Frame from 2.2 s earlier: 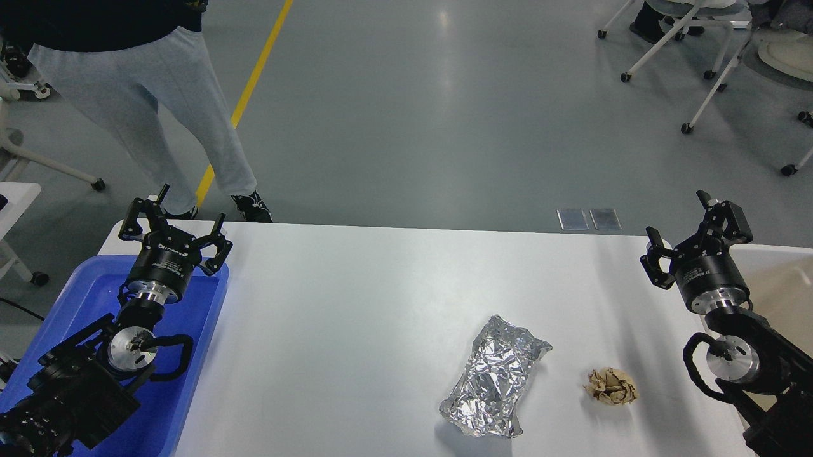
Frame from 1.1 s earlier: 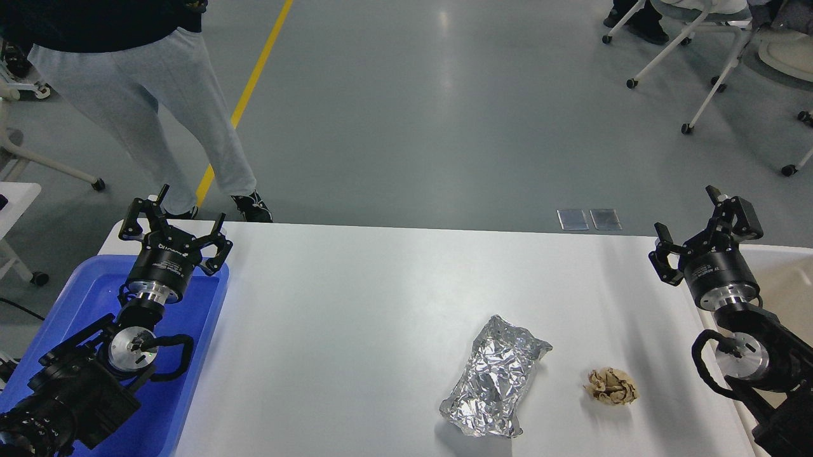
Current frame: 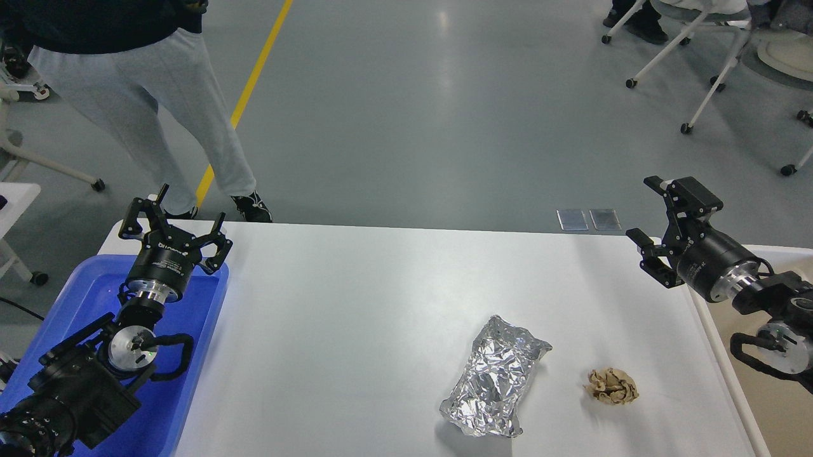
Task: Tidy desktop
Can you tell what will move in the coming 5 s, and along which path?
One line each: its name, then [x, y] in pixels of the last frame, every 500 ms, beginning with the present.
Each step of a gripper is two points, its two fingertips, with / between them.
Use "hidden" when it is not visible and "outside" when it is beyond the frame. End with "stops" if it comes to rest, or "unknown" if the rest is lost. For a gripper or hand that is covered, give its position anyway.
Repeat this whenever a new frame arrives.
crumpled silver foil tray: [494, 378] [494, 378] [494, 378] [494, 378] [494, 378] [496, 380] [512, 391] [543, 391] [572, 333] [606, 277] [673, 251]
robot's right gripper: [656, 172]/[638, 218] [563, 223]/[580, 260] [516, 295]/[554, 306] [506, 335]/[549, 338] [506, 350]/[551, 351] [521, 358]/[532, 358] [530, 358]/[530, 358] [539, 342]/[539, 342] [566, 264]/[566, 264] [597, 200]/[597, 200] [689, 187]/[689, 187]

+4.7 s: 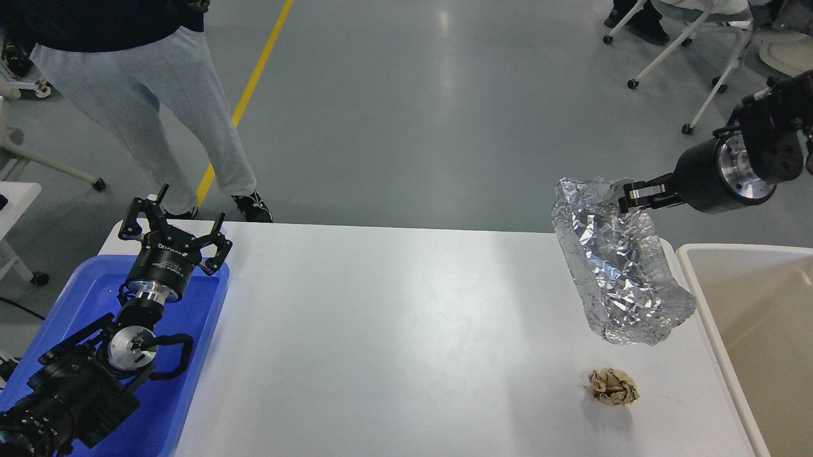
crumpled silver foil tray: [619, 263] [725, 239] [754, 275] [783, 312] [788, 330] [788, 337] [781, 381] hidden hidden hidden hidden
robot's right gripper: [617, 194]/[617, 194] [758, 202]/[758, 202] outside outside outside outside outside outside outside outside/[771, 267] [718, 188]/[669, 219]

